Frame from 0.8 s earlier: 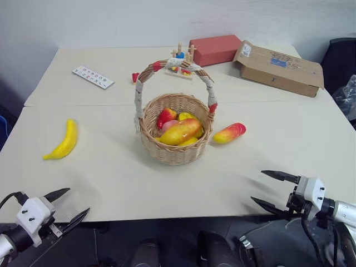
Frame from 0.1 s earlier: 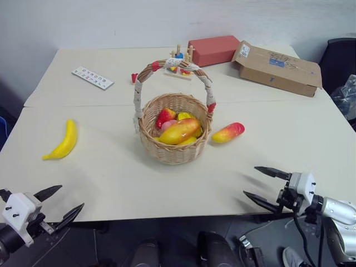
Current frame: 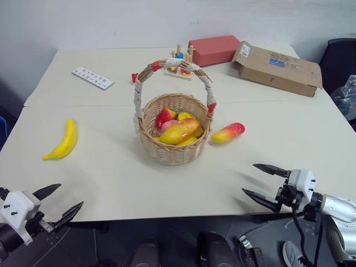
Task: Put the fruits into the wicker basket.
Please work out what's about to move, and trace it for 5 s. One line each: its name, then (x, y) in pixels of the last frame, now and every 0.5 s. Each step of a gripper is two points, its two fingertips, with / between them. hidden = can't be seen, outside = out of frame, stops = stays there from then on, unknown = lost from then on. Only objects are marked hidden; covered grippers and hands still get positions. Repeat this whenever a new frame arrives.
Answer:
yellow banana: (65, 142) (71, 138) (64, 141) (52, 146) (85, 147) (132, 134) (157, 128) (152, 132) stops
red-yellow mango: (229, 133) (232, 135) (228, 134) (222, 133) (226, 132) (226, 131) (224, 130) (223, 130) (221, 130) (202, 128) (184, 126)
wicker basket: (175, 121) (179, 120) (174, 120) (167, 121) (172, 120) (172, 119) (170, 119) (168, 119) (169, 119) (167, 119) (165, 118)
left gripper: (61, 184)/(84, 201) (25, 185)/(33, 194) (36, 164)/(39, 168) (59, 148)/(62, 150) (78, 152)/(87, 165) (128, 128)/(135, 147) (138, 123)/(144, 150) (110, 140)/(115, 173) (117, 136)/(126, 170) (110, 138)/(120, 168) (102, 141)/(115, 166)
right gripper: (253, 165)/(241, 189) (231, 128)/(216, 155) (217, 113)/(200, 146) (213, 115)/(197, 149) (236, 121)/(219, 149) (246, 129)/(227, 155) (274, 149)/(254, 170) (290, 154)/(272, 175) (246, 119)/(239, 146) (223, 122)/(217, 145) (200, 124)/(195, 144)

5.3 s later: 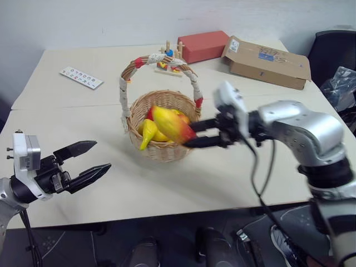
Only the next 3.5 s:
yellow banana: (149, 132) (152, 133) (156, 135) (154, 133) (168, 119) (233, 109) (258, 111) (259, 112)
red-yellow mango: (173, 125) (153, 115) (147, 116) (147, 114) (169, 102) (231, 92) (250, 94) (250, 94)
wicker basket: (164, 118) (163, 117) (163, 117) (163, 116) (185, 108) (250, 101) (269, 104) (269, 104)
left gripper: (97, 142)/(111, 164) (97, 137)/(112, 159) (97, 134)/(112, 156) (101, 131)/(115, 153) (105, 130)/(119, 151) (109, 127)/(122, 148) (108, 130)/(121, 151) (106, 139)/(119, 161)
right gripper: (186, 126)/(182, 144) (192, 114)/(188, 134) (211, 106)/(207, 130) (196, 86)/(188, 104) (218, 87)/(214, 92) (287, 85)/(283, 88) (318, 92)/(307, 99) (343, 99)/(318, 114)

